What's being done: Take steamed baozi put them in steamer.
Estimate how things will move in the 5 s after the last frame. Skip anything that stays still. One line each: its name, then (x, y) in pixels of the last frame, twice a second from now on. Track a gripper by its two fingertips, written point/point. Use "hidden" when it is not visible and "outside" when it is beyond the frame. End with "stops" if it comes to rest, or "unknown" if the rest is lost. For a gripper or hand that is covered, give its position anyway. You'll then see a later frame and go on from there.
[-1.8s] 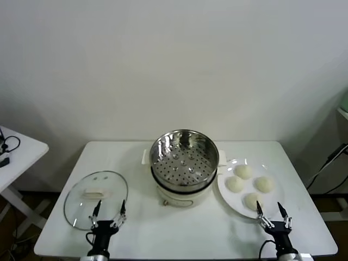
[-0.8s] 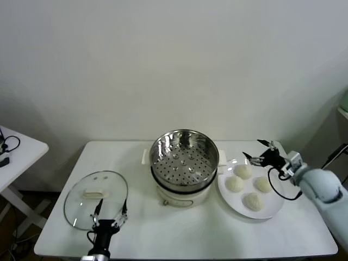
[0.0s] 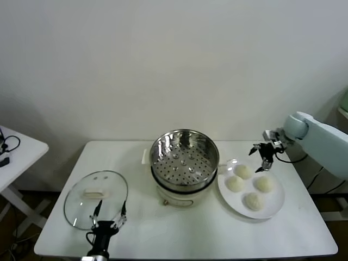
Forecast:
white baozi: (243, 172) (243, 172) (243, 172) (242, 171) (243, 169) (242, 146) (208, 127) (186, 136) (186, 140) (185, 144) (184, 147)
robot's right gripper: (249, 157)/(255, 174) (244, 160)/(250, 176) (240, 162)/(246, 178) (241, 164)/(246, 177) (243, 161)/(248, 172) (234, 132)/(242, 144) (197, 124)/(208, 134) (178, 135)/(191, 141) (177, 143)/(190, 147) (175, 142)/(190, 147) (179, 136)/(198, 144)

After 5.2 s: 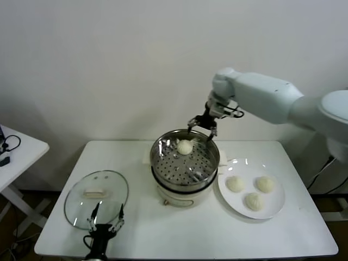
white baozi: (235, 184) (235, 184) (235, 184) (235, 184) (234, 184) (230, 180) (212, 166) (194, 152) (179, 142) (174, 150) (170, 157)
robot's left gripper: (98, 205)/(121, 205) (96, 205)/(119, 206) (92, 208)/(115, 208) (91, 210)/(114, 210) (91, 210)/(114, 210) (89, 209)/(112, 209) (91, 209)/(114, 209) (93, 209)/(117, 210) stops
robot's right gripper: (194, 135)/(213, 144) (227, 142)/(240, 159) (237, 163)/(243, 181) (234, 171)/(237, 189) (233, 175)/(236, 192) (234, 176)/(237, 188) (239, 151)/(244, 163) (204, 132)/(209, 145) (172, 141)/(176, 153) (166, 153)/(170, 165) (165, 149)/(172, 167)

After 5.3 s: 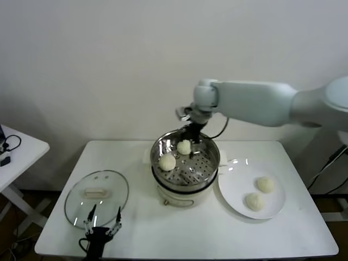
white baozi: (253, 201) (253, 201) (253, 201) (253, 201) (253, 198) (250, 177) (235, 167) (215, 171) (195, 175) (186, 175) (185, 175)
robot's left gripper: (95, 206)/(118, 208) (96, 207)/(120, 209) (96, 210)/(119, 212) stops
robot's right gripper: (187, 142)/(195, 159) (249, 154)/(260, 173) (257, 183)/(267, 203) (251, 190)/(259, 210) (250, 194)/(256, 209) (246, 174)/(255, 189) (220, 146)/(233, 158) (187, 166)/(203, 172) (181, 176)/(195, 179) (177, 170)/(196, 175) (205, 146)/(224, 158)

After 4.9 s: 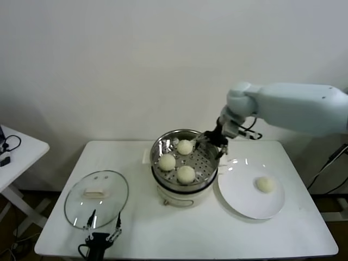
white baozi: (264, 184) (264, 184) (264, 184) (264, 184) (263, 184) (258, 168) (233, 148) (210, 148) (199, 157) (196, 159) (196, 159)
robot's right gripper: (195, 151)/(215, 161) (248, 147)/(260, 165) (265, 166)/(272, 185) (266, 174)/(272, 192) (262, 177)/(267, 191) (260, 169)/(265, 181) (234, 139)/(239, 153) (205, 140)/(209, 153) (197, 153)/(202, 166) (196, 150)/(201, 167) (202, 130)/(204, 149)

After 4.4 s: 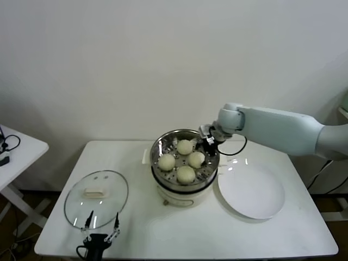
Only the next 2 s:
robot's left gripper: (92, 212)/(116, 213) (91, 212)/(116, 213) (92, 209)/(116, 210) (92, 205)/(116, 206) (91, 203)/(115, 203)
robot's right gripper: (196, 152)/(201, 167) (201, 135)/(205, 154) (207, 109)/(199, 127) (235, 106)/(218, 119) (260, 161)/(240, 167)

